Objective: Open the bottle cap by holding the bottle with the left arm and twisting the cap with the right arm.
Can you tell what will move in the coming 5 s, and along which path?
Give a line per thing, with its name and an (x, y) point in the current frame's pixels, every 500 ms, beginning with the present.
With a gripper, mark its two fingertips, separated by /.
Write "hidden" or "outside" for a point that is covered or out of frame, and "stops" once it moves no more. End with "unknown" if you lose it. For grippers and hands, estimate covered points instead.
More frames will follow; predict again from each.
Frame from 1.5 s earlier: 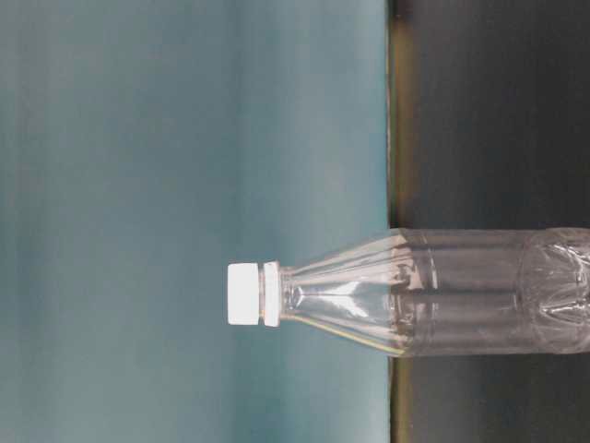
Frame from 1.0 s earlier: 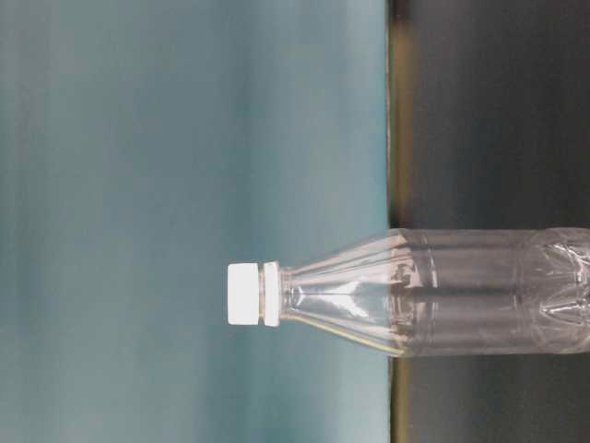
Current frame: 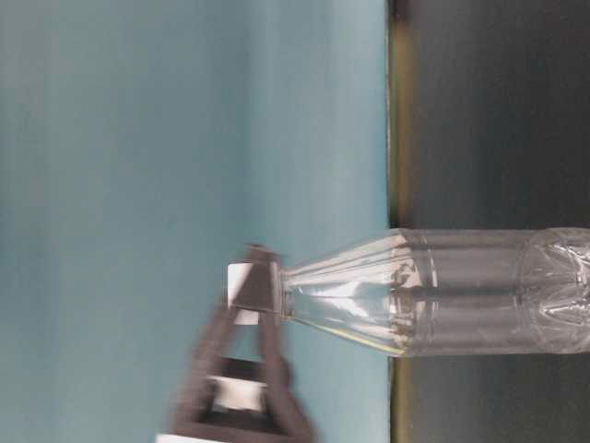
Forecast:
clear plastic bottle: (438, 292) (438, 289) (438, 287) (438, 285) (438, 284) (438, 280) (438, 276) (438, 276) (438, 276) (436, 275) (431, 271)
white bottle cap: (243, 293) (243, 290) (243, 287) (242, 284) (242, 283) (243, 278) (243, 275) (243, 275) (243, 275) (241, 274) (231, 273)
left gripper: outside outside outside outside (162, 2)/(106, 7) (169, 137)/(112, 212) (214, 205)/(180, 308) (244, 223)/(223, 309) (253, 240)/(239, 299) (246, 248)/(237, 287) (225, 272)/(226, 262)
right gripper: (261, 246)/(242, 277) (354, 242)/(324, 271) (446, 238)/(406, 265) (538, 233)/(489, 258) (543, 231)/(492, 257) (545, 226)/(494, 254) (547, 221)/(495, 250) (547, 221)/(495, 250) (547, 221)/(495, 250) (545, 220)/(493, 249) (541, 216)/(488, 245)

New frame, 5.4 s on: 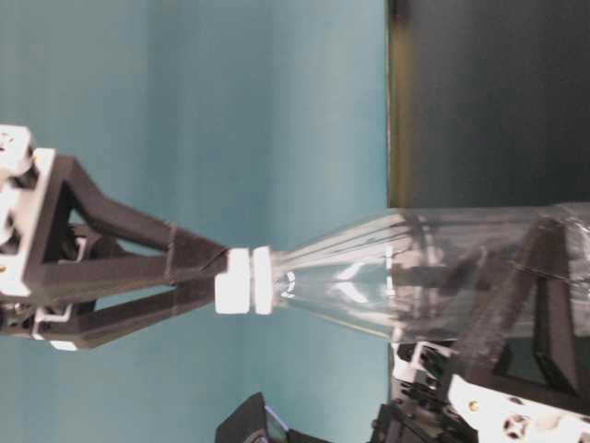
white bottle cap: (232, 281) (237, 277) (241, 274) stops
left gripper: (227, 286)/(229, 259) (201, 287)/(210, 260) (175, 288)/(192, 261) (164, 262)/(164, 293) (201, 225)/(180, 333) (246, 233)/(237, 320) (246, 249)/(243, 300) (245, 265)/(250, 281) (244, 281)/(255, 261) (243, 288)/(259, 250) (245, 293)/(263, 253)
right gripper: (549, 217)/(497, 247) (555, 218)/(500, 248) (561, 219)/(503, 248) (564, 220)/(505, 249) stops

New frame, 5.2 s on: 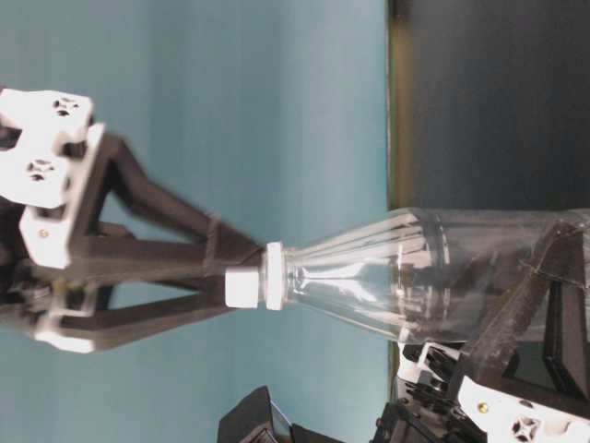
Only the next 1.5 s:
left gripper: (245, 295)/(264, 256) (191, 271)/(169, 291) (136, 246)/(75, 327) (93, 226)/(0, 355)

